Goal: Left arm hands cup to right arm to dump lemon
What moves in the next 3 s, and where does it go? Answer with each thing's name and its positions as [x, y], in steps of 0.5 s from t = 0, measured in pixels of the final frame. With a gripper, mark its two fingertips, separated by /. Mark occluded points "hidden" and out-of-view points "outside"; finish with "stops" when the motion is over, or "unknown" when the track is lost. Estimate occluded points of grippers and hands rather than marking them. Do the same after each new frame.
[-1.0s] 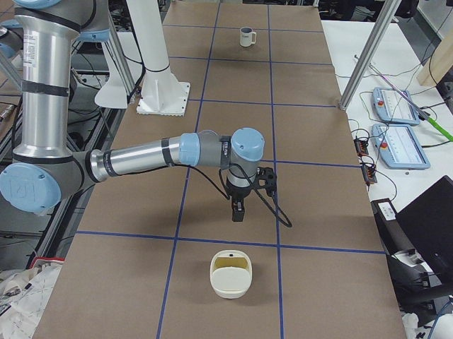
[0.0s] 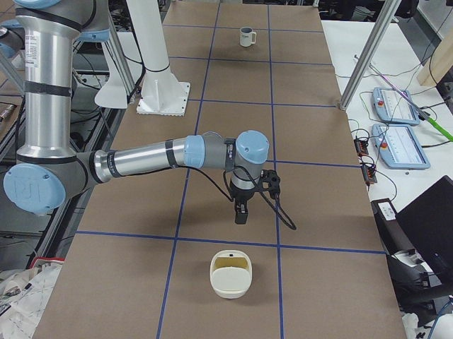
robot's right gripper: [236, 198]/[238, 222] [236, 195]/[239, 218] [239, 191]/[242, 214] [240, 191]/[243, 214] [241, 191]/[244, 214] [240, 192]/[243, 215] [237, 193]/[240, 216]

